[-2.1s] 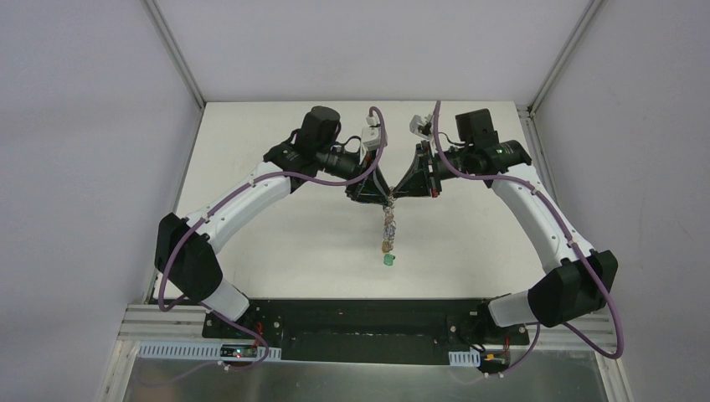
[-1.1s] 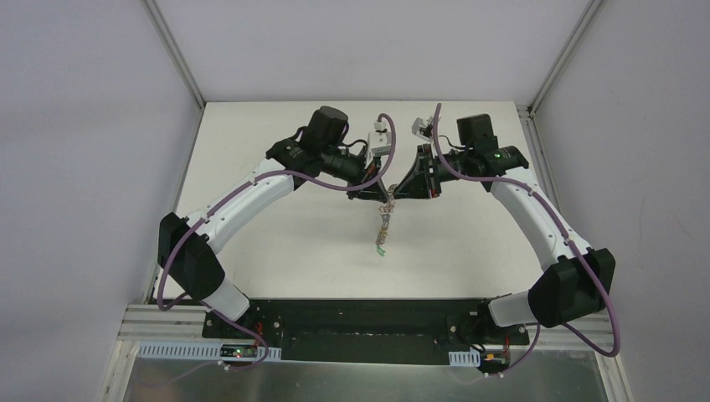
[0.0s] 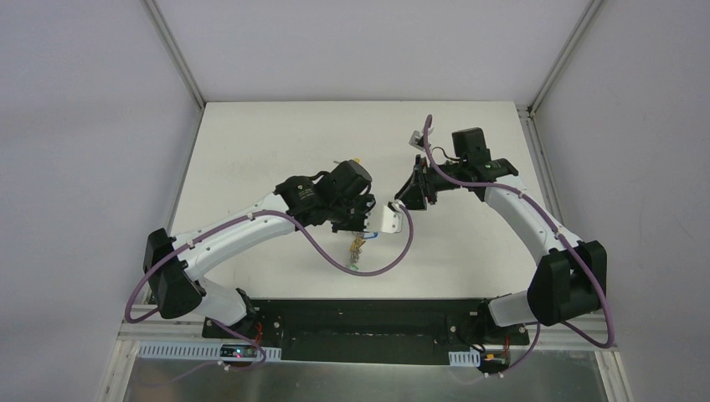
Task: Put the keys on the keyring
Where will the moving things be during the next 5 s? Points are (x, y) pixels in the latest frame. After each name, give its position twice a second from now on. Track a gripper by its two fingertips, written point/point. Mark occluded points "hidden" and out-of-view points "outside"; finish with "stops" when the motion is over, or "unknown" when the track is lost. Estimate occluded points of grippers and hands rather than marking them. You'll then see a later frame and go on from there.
large metal keyring with tagged keys: (358, 242) (357, 241) (357, 240) (368, 230) (377, 228) (386, 227) (385, 226) (383, 221) (379, 204) (382, 201) (385, 197)
key with red tag: hidden hidden (358, 224) (362, 217) (366, 222) (370, 226) (367, 219) (381, 218) (382, 193) (377, 190) (371, 188)
robot's left gripper: (358, 217)/(358, 219) (356, 214)/(355, 216) (356, 219)/(356, 221) (370, 206)/(371, 208) (381, 201)/(382, 203) (383, 201)/(384, 202) (385, 201)/(386, 203) (383, 180)/(384, 182) (383, 171)/(385, 174) stops
robot's right gripper: (393, 206)/(395, 199) (392, 205)/(394, 198) (392, 205)/(394, 198) (390, 194)/(392, 186) (387, 194)/(387, 187) (386, 201)/(386, 196) (385, 201)/(385, 200) (384, 186)/(384, 186) (383, 175)/(383, 175) (386, 169)/(386, 169) (387, 169)/(387, 169)

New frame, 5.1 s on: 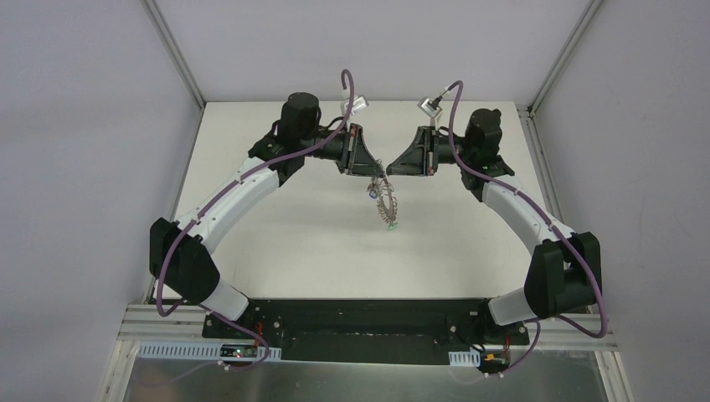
large metal keyring with tagged keys: (385, 197) (382, 210) (380, 218) (379, 218) (382, 214) (384, 199) (382, 201) (375, 204) (352, 210) (328, 216) (314, 220)
key with red tag: (371, 188) (374, 203) (366, 216) (359, 218) (372, 212) (387, 193) (377, 196) (369, 201) (344, 207) (319, 213) (304, 217)
robot's left gripper: (384, 170)/(385, 171) (380, 189)/(381, 190) (381, 192)/(382, 193) (381, 193)/(382, 193) (379, 182)/(381, 184) (383, 176)/(385, 177) (383, 175)/(385, 176) (380, 179)/(381, 179) (355, 181)/(356, 182) (322, 188)/(323, 189) (299, 199)/(300, 201)
robot's right gripper: (387, 170)/(387, 169) (388, 175)/(387, 172) (381, 191)/(381, 189) (380, 194)/(379, 194) (381, 185)/(381, 185) (383, 173)/(383, 173) (383, 175)/(383, 175) (387, 174)/(387, 173) (390, 167)/(394, 162) (351, 160)/(362, 152) (345, 165)/(355, 159)

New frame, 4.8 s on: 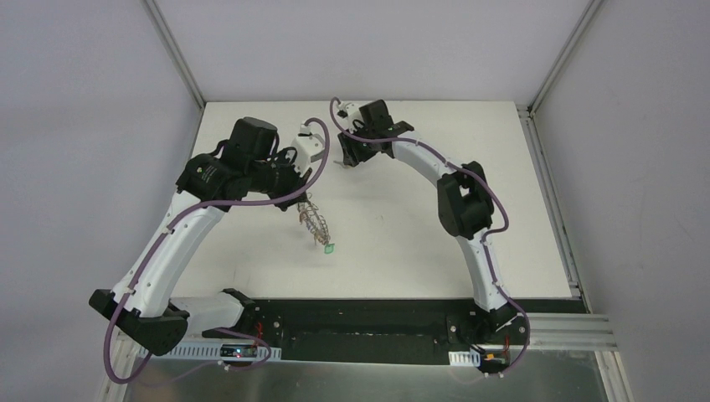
key with yellow tag: (348, 162) (348, 162) (348, 162) (348, 162) (348, 163) (350, 166) (353, 174) (355, 178) (358, 181) stops
robot's right gripper: (346, 162)/(356, 156) (342, 162)/(351, 156) (341, 165)/(349, 161) (343, 164)/(348, 162) (345, 166)/(350, 163) (348, 167)/(351, 165) (359, 180)/(360, 179) (367, 192)/(371, 190) (359, 183)/(364, 180) (360, 187)/(364, 185) (361, 187)/(364, 185)

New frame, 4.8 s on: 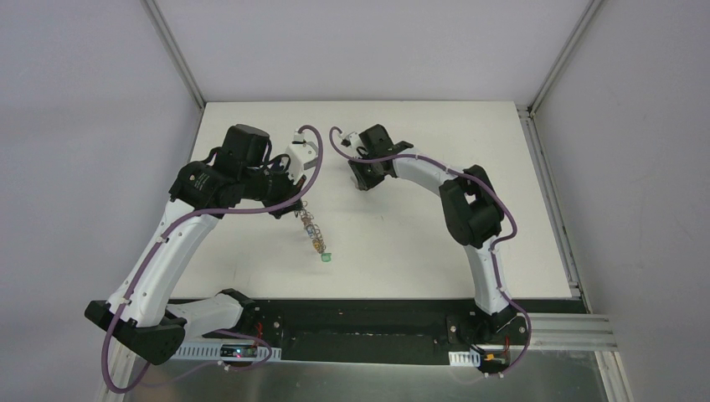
large metal keyring with tagged keys: (311, 228) (309, 228) (311, 228) (311, 228) (312, 228) (323, 219) (332, 219) (343, 226) stops
key with yellow tag: (358, 183) (358, 183) (362, 186) (367, 191) (373, 196) (377, 208) (377, 215) (367, 212) (356, 217) (346, 220) (344, 220)
key with red tag: (306, 222) (302, 223) (304, 222) (305, 222) (306, 222) (317, 213) (328, 213) (341, 220) (341, 225) stops
robot's left gripper: (302, 203)/(303, 205) (302, 203)/(303, 205) (302, 204)/(303, 205) (302, 204)/(303, 206) (303, 203)/(305, 205) (319, 195)/(320, 196) (328, 191)/(329, 192) (339, 206)/(339, 208) stops
robot's right gripper: (361, 188)/(364, 185) (362, 187)/(365, 185) (362, 188)/(364, 186) (364, 186)/(364, 186) (377, 200)/(377, 200) (380, 201)/(380, 201) (377, 207)/(377, 207) (366, 209)/(366, 209) (352, 218)/(352, 218) stops

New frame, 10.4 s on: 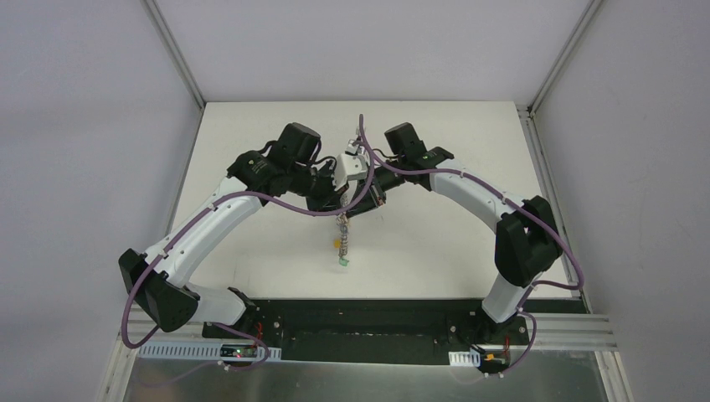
large metal keyring with tagged keys: (343, 229) (346, 224) (354, 216) (360, 214) (364, 219) (363, 217) (363, 217) (362, 218) (359, 222) stops
key with yellow tag: (345, 220) (354, 215) (359, 211) (362, 208) (364, 208) (363, 208) (364, 208) (365, 208) (371, 209) (368, 211) (364, 210)
key with red tag: (341, 223) (345, 219) (350, 210) (353, 207) (359, 214) (358, 213) (359, 213) (358, 216) (374, 217) (367, 216) (362, 218)
robot's left gripper: (343, 206)/(343, 208) (344, 200)/(345, 201) (357, 192)/(358, 194) (361, 191)/(362, 192) (362, 191)/(362, 193) (361, 191)/(361, 192) (361, 190)/(361, 192) (359, 183)/(361, 192) (361, 179)/(364, 192) (364, 185)/(366, 192) (366, 189)/(367, 193)
robot's right gripper: (346, 215)/(347, 214) (359, 209)/(359, 205) (364, 196)/(364, 191) (365, 197)/(365, 193) (364, 195)/(364, 193) (363, 196)/(363, 193) (362, 194)/(362, 194) stops

